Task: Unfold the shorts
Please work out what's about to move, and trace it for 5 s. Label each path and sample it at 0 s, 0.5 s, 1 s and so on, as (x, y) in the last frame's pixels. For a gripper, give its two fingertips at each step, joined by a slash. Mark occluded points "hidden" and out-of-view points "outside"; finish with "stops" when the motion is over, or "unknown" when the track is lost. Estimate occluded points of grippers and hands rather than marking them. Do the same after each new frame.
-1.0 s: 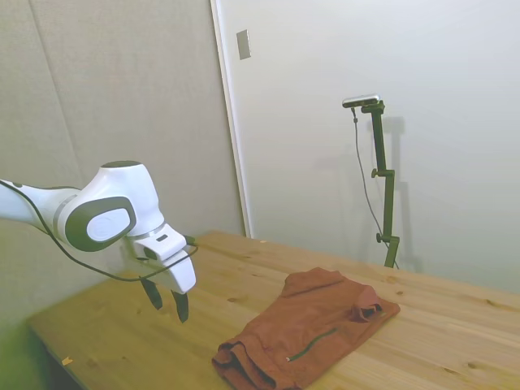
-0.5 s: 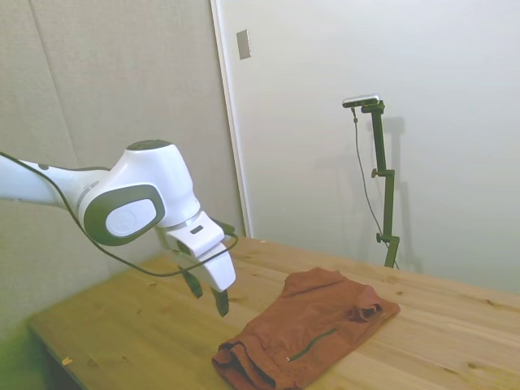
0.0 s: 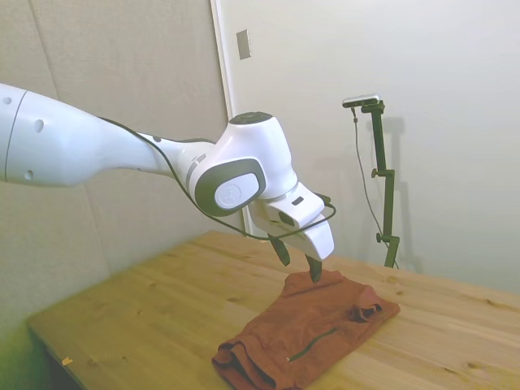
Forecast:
rust-brown shorts: (305, 328) (305, 328) (305, 328) (305, 328) (305, 328) (305, 328) (304, 327) (302, 323) (297, 316) stops
robot gripper: (286, 266)/(315, 283) (311, 277)/(336, 294) (335, 288)/(357, 306) (360, 300)/(379, 318) (359, 303)/(376, 319) (359, 305)/(372, 319) (340, 288)/(346, 293) (290, 243)/(294, 247) (255, 229)/(259, 232) (229, 243)/(234, 246) (229, 245)/(239, 248)

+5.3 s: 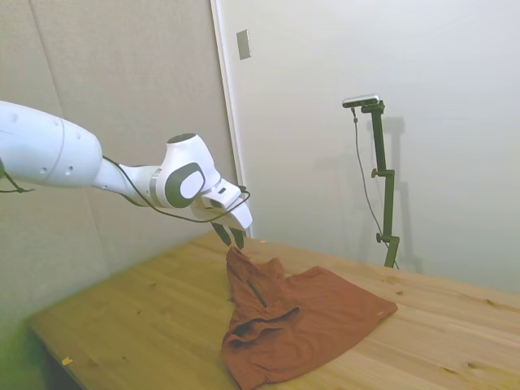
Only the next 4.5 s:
rust-brown shorts: (297, 319) (297, 319) (297, 319) (297, 319) (297, 319) (297, 319) (299, 319) (292, 318) (272, 319) (264, 321)
robot gripper: (228, 245)/(241, 249) (258, 258)/(285, 266) (270, 288)/(302, 297) (277, 308)/(309, 317) (275, 312)/(302, 319) (280, 316)/(292, 319) (283, 308)/(288, 310) (229, 286)/(234, 286) (170, 303)/(176, 302) (153, 317)/(160, 316)

